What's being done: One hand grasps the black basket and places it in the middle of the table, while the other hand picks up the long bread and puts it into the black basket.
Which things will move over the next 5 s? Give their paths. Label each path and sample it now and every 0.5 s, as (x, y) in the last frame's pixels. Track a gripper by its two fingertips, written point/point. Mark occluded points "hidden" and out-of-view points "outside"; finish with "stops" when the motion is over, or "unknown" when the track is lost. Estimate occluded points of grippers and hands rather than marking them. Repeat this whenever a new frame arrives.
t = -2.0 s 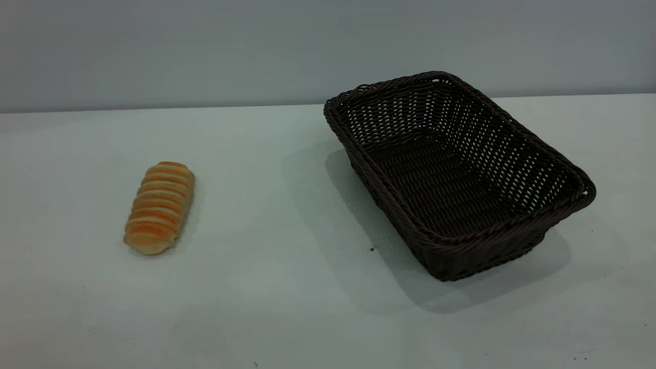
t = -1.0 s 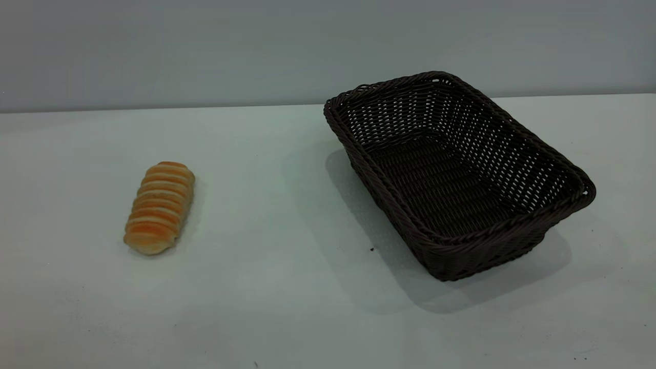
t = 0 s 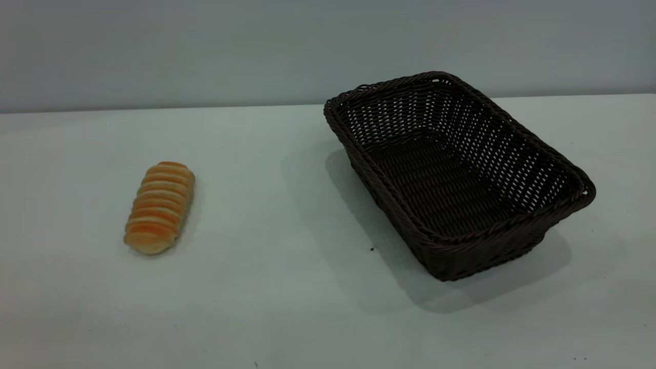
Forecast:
black wicker basket: (457, 176) (457, 176) (457, 176) (457, 176) (458, 176) (430, 186) (384, 203) (348, 220) (348, 229) stops
robot's left gripper: outside outside outside outside outside outside outside outside outside outside (6, 116)/(56, 110)
robot's right gripper: outside outside (623, 177)/outside (547, 182)/(582, 216) (519, 205)/(548, 237) (521, 229)/(530, 239) (521, 208)/(533, 212) (456, 203)/(467, 204) (456, 172)/(493, 171) (544, 80)/(590, 69) (647, 53)/outside

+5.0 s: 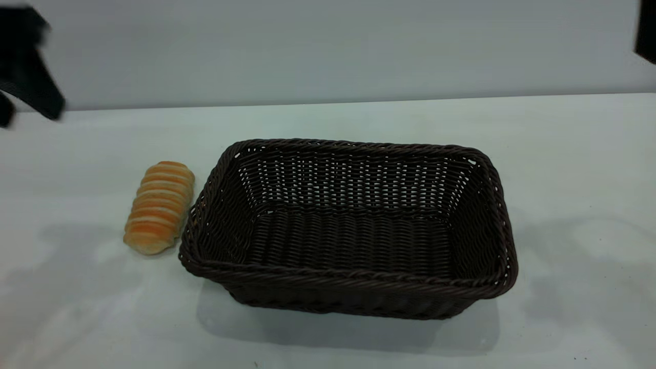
long striped bread: (160, 207) (160, 207) (166, 199) (222, 111) (316, 179) (307, 203) (298, 226) (295, 234) stops
robot's left gripper: (6, 116)/(56, 110) (126, 178)/(157, 172) (153, 206)/(160, 205) (210, 109)/(213, 109) (296, 166)/(307, 169) (146, 8)/(180, 13) outside outside outside outside outside
robot's right gripper: (647, 53)/outside outside outside outside outside outside outside outside outside outside outside

